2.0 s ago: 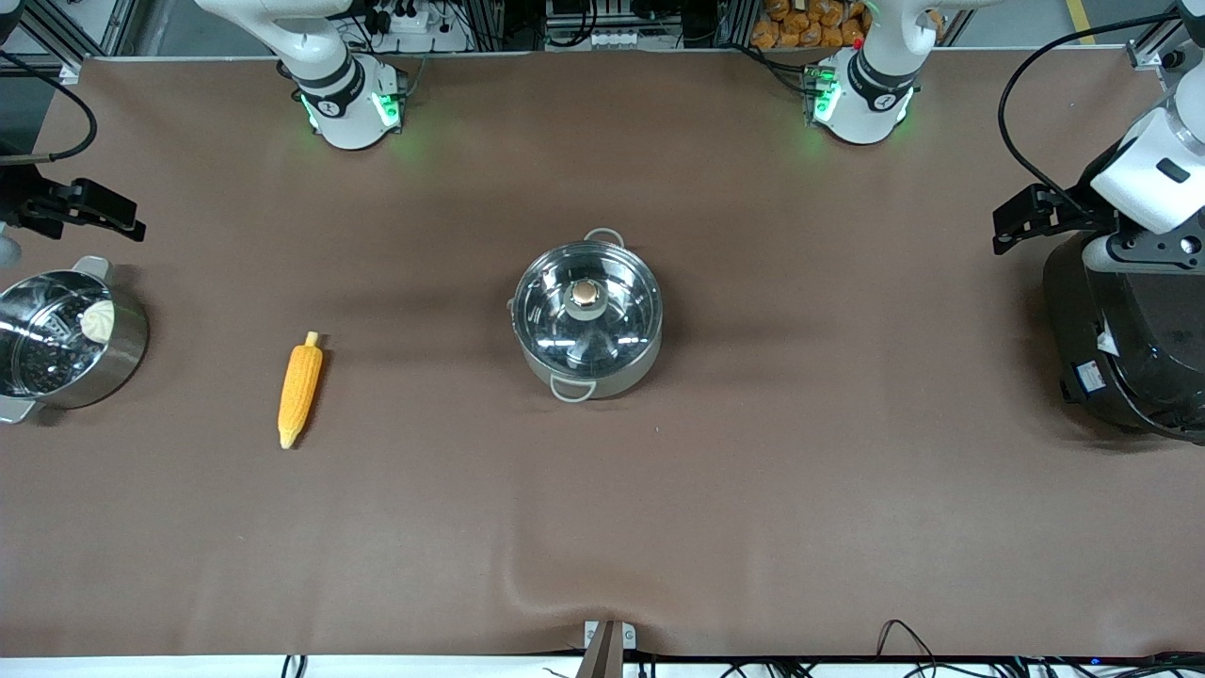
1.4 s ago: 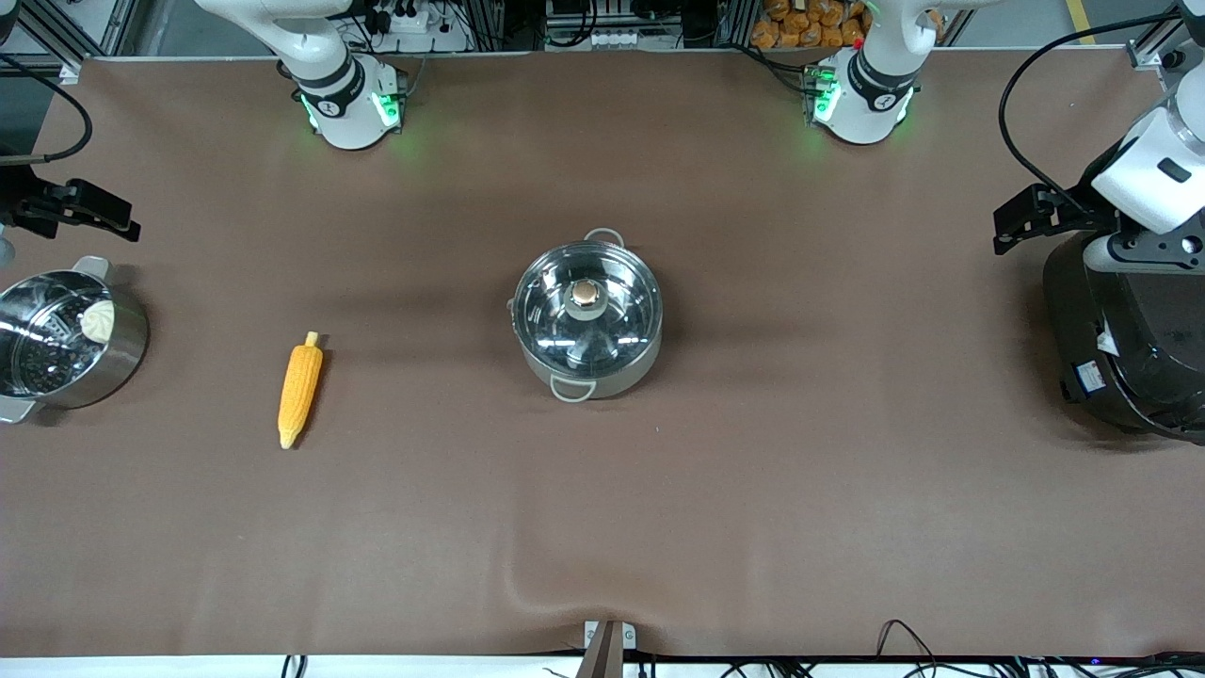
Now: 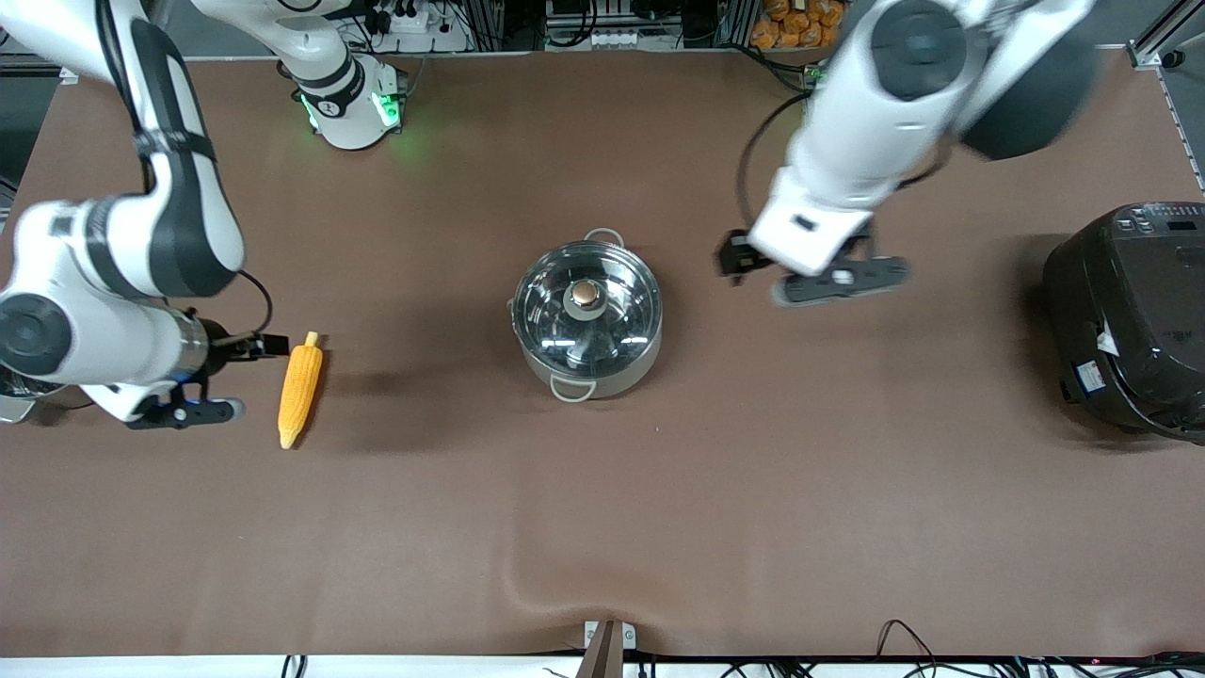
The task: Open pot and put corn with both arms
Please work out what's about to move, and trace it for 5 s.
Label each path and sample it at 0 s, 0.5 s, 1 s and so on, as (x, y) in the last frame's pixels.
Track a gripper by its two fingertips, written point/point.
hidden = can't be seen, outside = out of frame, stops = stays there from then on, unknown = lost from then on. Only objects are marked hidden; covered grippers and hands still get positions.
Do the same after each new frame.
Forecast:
yellow corn cob: (299, 390) (299, 390) (299, 390) (294, 391) (287, 392) (302, 387) (311, 386) (373, 374) (477, 352) (550, 320) (575, 311)
glass pot lid with knob: (587, 307) (587, 307) (587, 307) (587, 307) (587, 307) (587, 307) (593, 303) (673, 311) (807, 333) (840, 354) (836, 359)
robot's left gripper: (738, 280)/(807, 268) (605, 305)/(665, 287) (573, 304)/(629, 288) (562, 306)/(611, 293) (560, 306)/(602, 294) (569, 306)/(596, 297) (569, 298)/(597, 289) (644, 289)/(677, 279) (800, 327)/(834, 319) (829, 354)/(859, 348) (830, 358)/(856, 352)
robot's right gripper: (218, 354)/(279, 349) (245, 371)/(297, 369) (276, 381)/(323, 383) (287, 377)/(326, 379) (282, 383)/(305, 380) (293, 375)/(314, 368) (298, 378)/(317, 366) (345, 373)/(362, 358) (447, 347)/(461, 328) (530, 324)/(543, 307) (554, 317)/(565, 301)

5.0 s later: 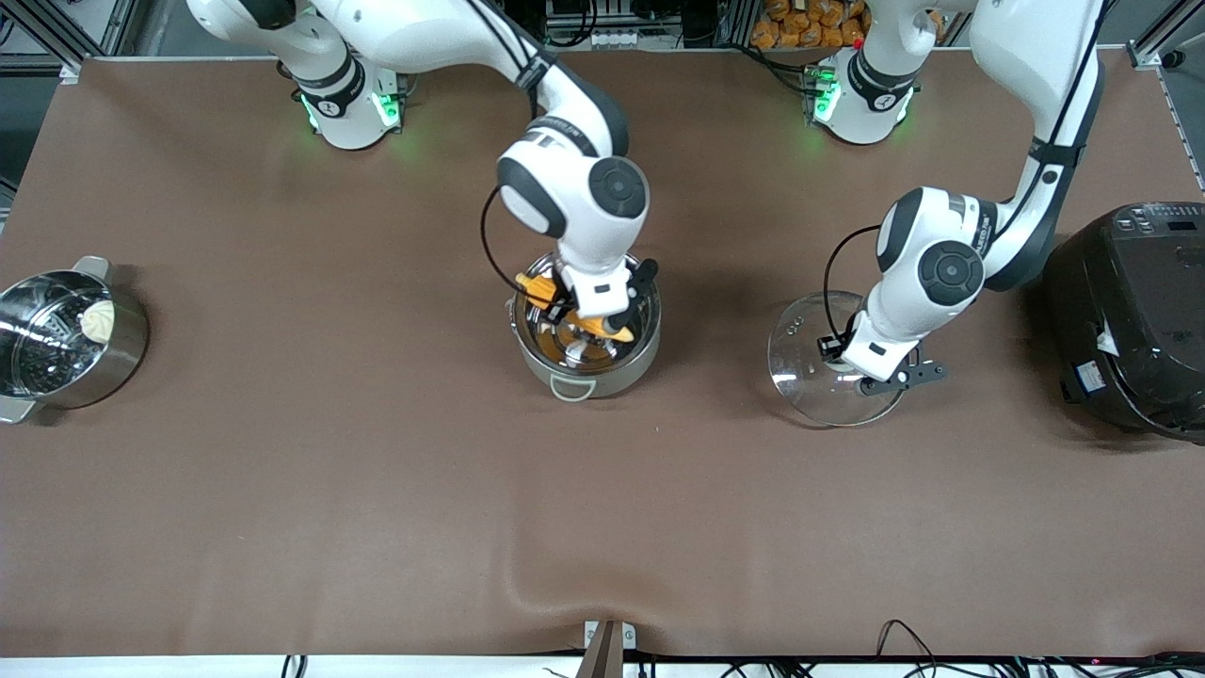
robot's left gripper: (830, 359)/(856, 353) (822, 363)/(848, 357) (822, 363)/(847, 357) (823, 365)/(848, 360) (826, 367)/(852, 360) (820, 376)/(867, 364) (860, 379)/(916, 365) (918, 365)/(988, 361) (967, 324)/(1045, 323) (990, 305)/(1071, 305) (994, 291)/(1075, 290)
robot's right gripper: (556, 316)/(567, 299) (559, 313)/(570, 298) (553, 318)/(580, 285) (532, 315)/(575, 289) (421, 350)/(482, 337) (261, 386)/(323, 372) (151, 338)/(223, 328) (97, 287)/(170, 282) (83, 264)/(156, 264) (79, 258)/(154, 258) (76, 254)/(151, 255)

